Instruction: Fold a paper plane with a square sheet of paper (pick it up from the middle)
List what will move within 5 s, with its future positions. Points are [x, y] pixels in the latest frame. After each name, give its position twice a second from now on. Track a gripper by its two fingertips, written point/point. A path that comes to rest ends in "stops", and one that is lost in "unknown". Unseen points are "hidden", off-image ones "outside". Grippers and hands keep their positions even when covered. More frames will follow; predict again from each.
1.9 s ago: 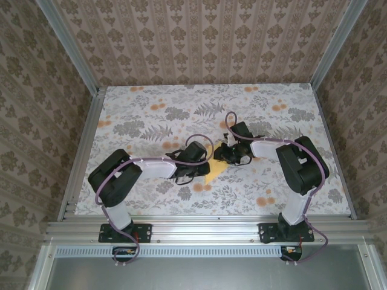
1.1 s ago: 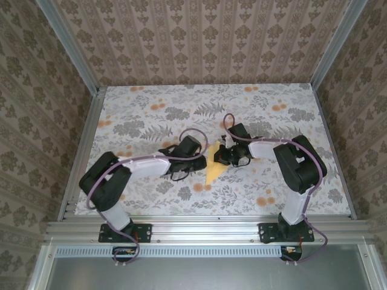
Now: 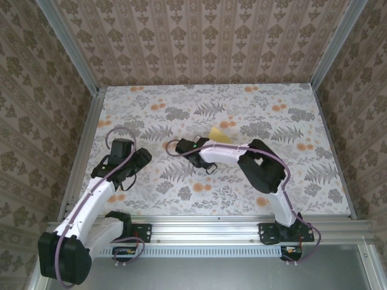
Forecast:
yellow paper sheet: [218, 140] hidden hidden [204, 167] [204, 166] [204, 163] [201, 154] [199, 145] [198, 141] [198, 142] [195, 151]
robot's left gripper: [137, 164]/[147, 156] [134, 167]/[144, 158] [138, 165]/[148, 156] [154, 171]/[165, 164] [158, 172]/[170, 165] [158, 172]/[170, 165] [169, 172]/[180, 165] [186, 161]/[194, 155] [191, 153]/[194, 149] [192, 150]/[193, 150] [189, 162]/[189, 162]
robot's right gripper: [217, 152]/[217, 152] [205, 166]/[209, 162] [191, 168]/[199, 162] [219, 166]/[226, 164] [216, 172]/[225, 168] [214, 170]/[218, 169] [206, 168]/[207, 169] [200, 154]/[200, 155] [198, 149]/[198, 150] [200, 151]/[201, 156] [212, 152]/[216, 155]

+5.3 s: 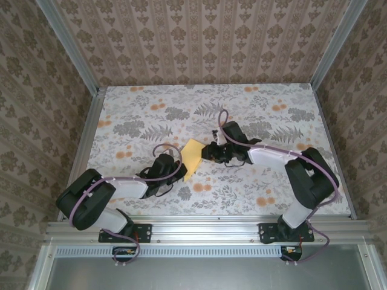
yellow paper sheet: [192, 157] [191, 158] [191, 159] [192, 158] [196, 156] [201, 154] [202, 153] [202, 153] [202, 154] [203, 155] [205, 157]
robot's left gripper: [185, 168]/[185, 168] [184, 169]/[184, 169] [182, 170]/[185, 169] [182, 172]/[185, 172] [186, 174]/[187, 174] [190, 171]/[190, 171] [190, 171]/[190, 171] [189, 171]/[192, 172] [190, 172]/[190, 172] stops
robot's right gripper: [201, 156]/[205, 158] [192, 163]/[194, 163] [193, 165]/[194, 166] [194, 165]/[195, 165] [195, 163]/[197, 163] [200, 156]/[202, 157] [197, 159]/[198, 160] [199, 160]/[200, 161] [199, 159]/[200, 160] [198, 149]/[203, 154] [194, 150]/[202, 156]

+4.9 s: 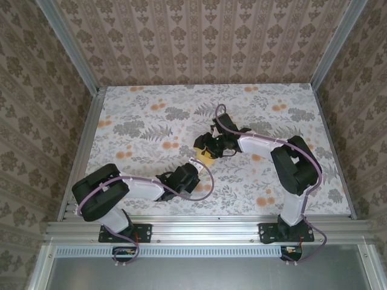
robot's left gripper: [192, 173]/[193, 173] [192, 172]/[192, 172] [191, 172]/[192, 172] [189, 171]/[192, 173] [178, 166]/[189, 169] [182, 172]/[190, 172] [191, 172]/[195, 171] [194, 171]/[197, 170] [198, 170]/[200, 170] [200, 170]/[202, 169] [200, 169]/[204, 169]
robot's right gripper: [194, 148]/[202, 154] [198, 158]/[203, 160] [197, 160]/[201, 162] [199, 162]/[199, 162] [199, 163]/[199, 163] [199, 165]/[199, 165] [201, 166]/[201, 166] [201, 164]/[202, 165] [200, 163]/[203, 165] [203, 163]/[205, 164] [206, 164]/[207, 164]

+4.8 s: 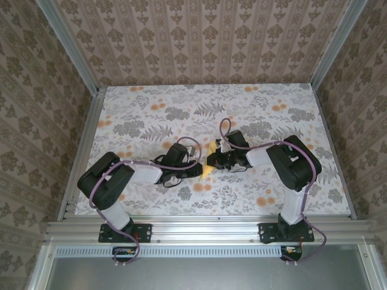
robot's right gripper: [206, 164]/[206, 164] [206, 164]/[207, 164] [206, 164]/[207, 164] [206, 164]/[207, 164] [207, 163]/[209, 164] [210, 164]/[210, 165] [210, 165]/[211, 166] [210, 166]/[210, 166] [209, 166]/[210, 166] [211, 166]/[212, 166] [213, 168]/[213, 168]

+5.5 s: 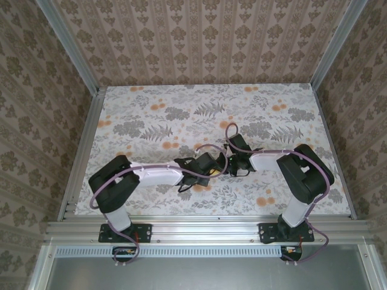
yellow paper sheet: [216, 166] [212, 166] [208, 166] [206, 166] [207, 166] [208, 165] stops
robot's left gripper: [198, 174]/[204, 175] [190, 167]/[198, 168] [193, 172]/[196, 172] [195, 173]/[197, 173] [198, 173]/[200, 173] [199, 173]/[202, 173] [198, 173]/[202, 173] stops
robot's right gripper: [213, 169]/[213, 169] [207, 169]/[207, 169] [204, 170]/[204, 170] [204, 169]/[205, 170] [203, 169]/[205, 169] [205, 169]/[205, 169] stops

